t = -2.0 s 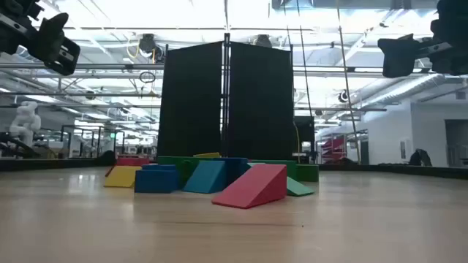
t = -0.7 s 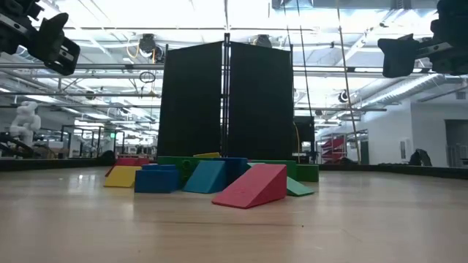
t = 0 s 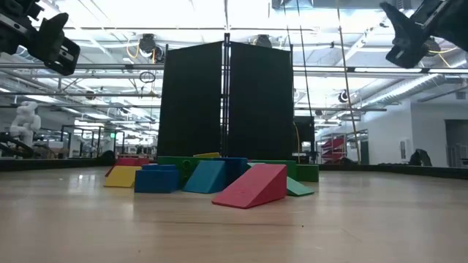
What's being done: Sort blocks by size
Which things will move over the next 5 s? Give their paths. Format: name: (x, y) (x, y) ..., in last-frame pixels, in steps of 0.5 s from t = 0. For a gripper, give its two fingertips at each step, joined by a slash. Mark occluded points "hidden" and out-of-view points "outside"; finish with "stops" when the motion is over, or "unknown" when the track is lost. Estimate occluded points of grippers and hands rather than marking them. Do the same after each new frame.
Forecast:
red wedge block: (122, 167) (122, 167) (122, 167) (122, 167) (122, 167) (122, 167) (122, 167) (122, 167) (120, 157) (112, 107) hidden
robot's left gripper: outside outside outside (139, 5)/outside (140, 76)/(131, 69) (144, 116)/(134, 110) (133, 140)/(121, 135) (132, 155)/(118, 153) (124, 169)/(117, 168) (126, 113)/(122, 106) outside
robot's right gripper: outside/(381, 1) (370, 12)/(357, 50) (368, 15)/(357, 53) (361, 37)/(355, 73) (359, 46)/(355, 80) (359, 46)/(355, 80) (359, 46)/(355, 81) (359, 49)/(355, 83) (358, 51)/(355, 85) (358, 55)/(356, 88) (358, 56)/(356, 89)

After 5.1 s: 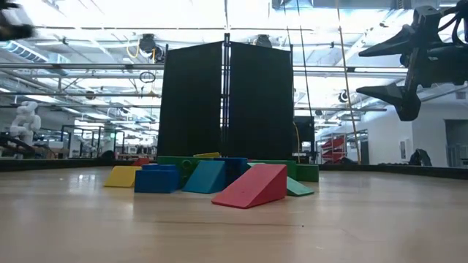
red wedge block: (139, 167) (139, 167) (139, 167) (139, 167) (139, 167) (139, 167) (139, 167) (100, 113) (61, 59) (22, 5) hidden
robot's left gripper: outside outside outside (115, 63)/(121, 42) (144, 100)/(143, 98) (147, 139)/(140, 143) (149, 150)/(142, 155) (140, 161)/(136, 164) (134, 147)/(130, 146) outside outside
robot's right gripper: (358, 56)/(356, 89) (358, 57)/(356, 90) (358, 57)/(356, 90) (358, 61)/(356, 92) (358, 69)/(357, 99) stops

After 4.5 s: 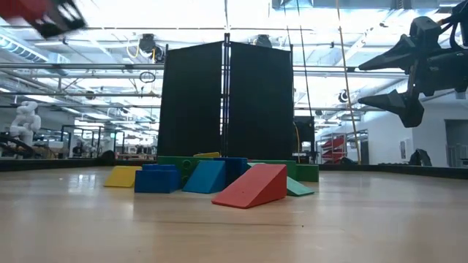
robot's left gripper: outside outside outside (137, 68)/(135, 63) (165, 114)/(156, 111) (169, 149)/(157, 151) (161, 168)/(154, 169) (157, 102)/(153, 96) outside outside outside

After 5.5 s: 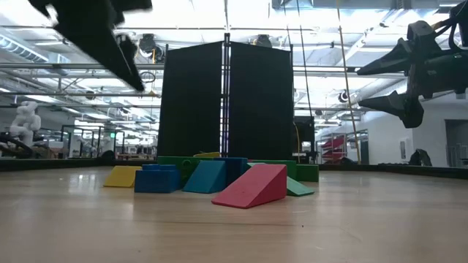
yellow wedge block: (124, 176) (124, 176) (124, 176) (111, 158) (79, 94) hidden hidden hidden hidden hidden hidden
robot's left gripper: (144, 83)/(134, 70) (121, 133)/(145, 119) (117, 170)/(148, 171) (114, 174)/(126, 175) (93, 79)/(99, 65) outside outside (88, 56)/(103, 36) (157, 97)/(178, 98) (155, 134)/(173, 135) (164, 149)/(183, 149)

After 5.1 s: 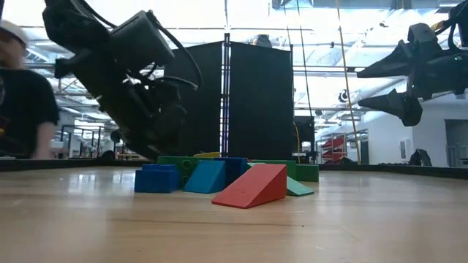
small yellow block: (207, 161) hidden (194, 162) (196, 149) hidden hidden hidden hidden hidden hidden hidden
robot's left gripper: (169, 154)/(188, 153) (172, 164)/(186, 164) (182, 162)/(183, 162) (186, 154)/(186, 154) (140, 64)/(140, 64) outside outside outside outside (140, 71)/(153, 62) (168, 135)/(183, 132)
robot's right gripper: (356, 77)/(357, 103) (356, 78)/(357, 104) (356, 78)/(357, 104) (356, 78)/(357, 104) (356, 79)/(357, 105) (355, 81)/(357, 108) (353, 91)/(358, 118) stops

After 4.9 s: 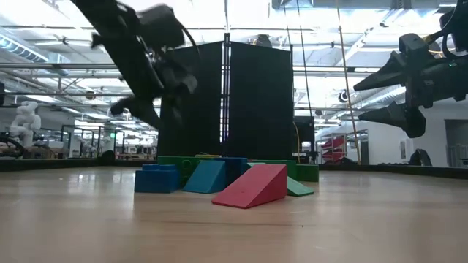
long red block: hidden hidden hidden (205, 107) (244, 50) (257, 25) (261, 12) (265, 2) stops
robot's left gripper: (167, 125)/(182, 121) (168, 164)/(184, 162) (167, 171)/(173, 170) (204, 114)/(210, 111) (254, 33)/(258, 26) outside outside outside stops
robot's right gripper: (353, 89)/(357, 117) (353, 90)/(358, 117) (353, 90)/(358, 117) (352, 61)/(351, 93) (342, 33)/(344, 61) (315, 5)/(317, 34) outside/(298, 18) outside/(278, 10) outside/(276, 14) outside/(268, 16) outside/(267, 6)

